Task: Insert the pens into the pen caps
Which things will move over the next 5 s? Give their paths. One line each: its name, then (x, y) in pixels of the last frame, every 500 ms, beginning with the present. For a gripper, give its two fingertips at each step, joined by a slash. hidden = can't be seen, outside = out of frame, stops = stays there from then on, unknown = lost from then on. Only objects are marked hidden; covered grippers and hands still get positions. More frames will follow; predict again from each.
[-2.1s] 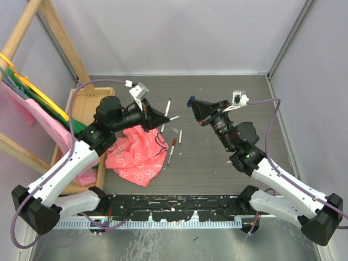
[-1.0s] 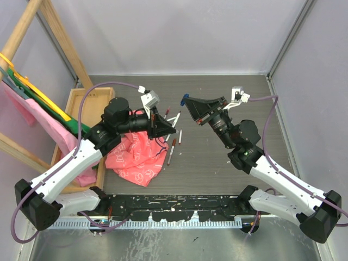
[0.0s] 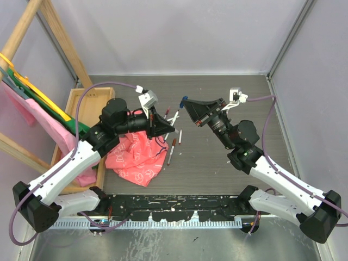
white marker pen with blue tip: (172, 126) (171, 126) (171, 126) (171, 127) (169, 125) (165, 115) (160, 105) (155, 102) (152, 102) (149, 103) (151, 108)
blue pen cap: (183, 102) (182, 104) (181, 105) (179, 109) (176, 109) (169, 98) (162, 87) (154, 83) (150, 83) (146, 84) (150, 89)
robot's left gripper: (174, 127)/(174, 128) (174, 127)/(174, 128) (174, 127)/(174, 128) (173, 127)/(174, 128) (172, 128)/(173, 129) (170, 124)/(171, 125) (164, 107)/(165, 107) (158, 102)/(159, 102) (153, 102)/(154, 102) (152, 102)/(153, 102) (153, 107)/(154, 107)
robot's right gripper: (184, 100)/(185, 99) (183, 101)/(184, 100) (181, 103)/(183, 102) (178, 107)/(179, 106) (177, 113)/(179, 113) (176, 121)/(179, 119) (180, 109)/(184, 107) (181, 107)/(186, 105) stops

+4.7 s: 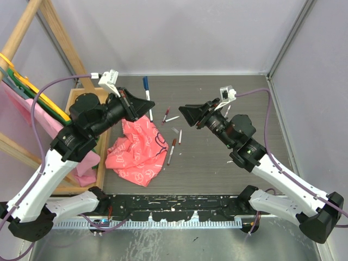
white marker pen with blue tip: (148, 103) (153, 110) (161, 119) (163, 122) (164, 124) (164, 125) (164, 131) (164, 131) (164, 126) (163, 128) (168, 140)
blue pen cap: (146, 84) (152, 92) (165, 102) (168, 106) (169, 109) (168, 111) (166, 116) (166, 115) hidden (165, 113) hidden
robot's left gripper: (152, 102)/(153, 102) (156, 110)/(156, 110) (164, 119)/(165, 120) (167, 123)/(168, 124) (167, 125)/(168, 126) (167, 124)/(168, 124) (166, 131)/(166, 131) (168, 127)/(169, 128) (167, 125)/(167, 126) (165, 128)/(165, 128) (161, 136)/(162, 136)
robot's right gripper: (181, 107)/(186, 105) (182, 107)/(187, 105) (176, 98)/(182, 95) (164, 102)/(170, 100) (166, 102)/(167, 101) (161, 103)/(163, 102) (159, 112)/(161, 112) (161, 106)/(164, 105) (160, 105)/(165, 103) (179, 112)/(187, 108) (195, 149)/(205, 149)

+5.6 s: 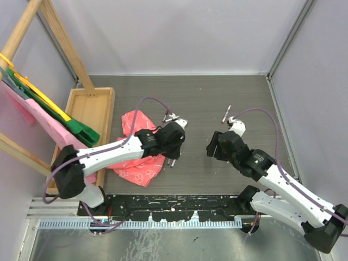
white marker pen with blue tip: (176, 156) (187, 154) (183, 157) stops
robot's left gripper: (176, 154)/(177, 154) (187, 153)/(188, 153) (183, 156)/(184, 156) (180, 154)/(183, 155) (181, 151)/(186, 152) (179, 132)/(184, 135) (157, 117)/(162, 119) (158, 103)/(164, 105) (157, 107)/(164, 110) (154, 107)/(161, 111) (154, 108)/(161, 111)
robot's right gripper: (208, 148)/(220, 150) (209, 149)/(221, 151) (212, 146)/(228, 150) (213, 143)/(228, 147) (214, 143)/(229, 147) (211, 143)/(227, 146) (200, 141)/(216, 143) (205, 131)/(222, 134) (218, 114)/(233, 119) (225, 107)/(234, 110) (224, 109)/(230, 111)

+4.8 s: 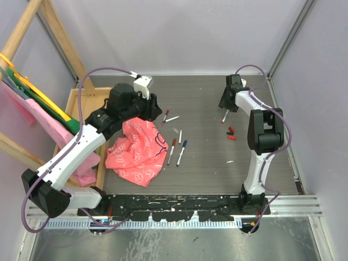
white marker pen with red tip: (226, 114) (226, 114) (226, 114) (227, 114) (217, 104) (195, 104) (183, 107) (172, 108) (169, 110) (167, 112) (165, 111)
robot's left gripper: (154, 107)/(161, 111) (153, 107)/(161, 111) (152, 107)/(160, 110) (152, 108)/(160, 110) (156, 108)/(164, 111) (159, 106)/(167, 111) (165, 109)/(172, 113) (168, 111)/(173, 114) (169, 112)/(172, 114) (171, 113)/(172, 113) (167, 111)/(169, 111)
robot's right gripper: (223, 108)/(231, 110) (225, 111)/(231, 113) (227, 110)/(231, 111) (229, 109)/(230, 109) (228, 85)/(230, 86) (195, 98)/(197, 99) (181, 100)/(182, 101) (173, 101)/(174, 102) (169, 103)/(171, 104) (169, 106)/(170, 106) (177, 108)/(183, 108)

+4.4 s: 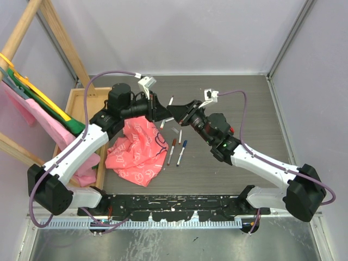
robot's right gripper: (168, 106)/(170, 106) (174, 107)/(179, 107) (208, 112)/(215, 113) (227, 121)/(234, 122) (228, 128)/(238, 130) (224, 133)/(237, 135) (223, 134)/(236, 136) (222, 133)/(236, 135) (221, 138)/(235, 141) (224, 141)/(233, 143) (226, 137)/(233, 138)

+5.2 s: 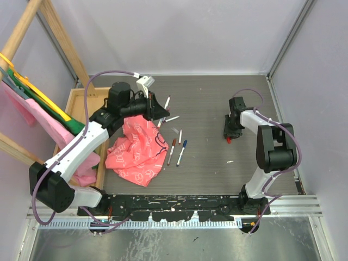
red pen cap: (229, 140) (212, 139) (201, 145) (201, 147) (201, 148) (201, 148) (201, 148) (201, 148) (201, 148) (202, 148) hidden
robot's right gripper: (226, 138)/(230, 138) (211, 137)/(214, 137) (200, 143)/(203, 142) (200, 147)/(204, 146) (199, 147)/(204, 147) (199, 147)/(203, 147) (199, 147)/(203, 147) (199, 147)/(203, 147) (198, 148)/(203, 147) (200, 149)/(203, 148) (201, 134)/(204, 133)

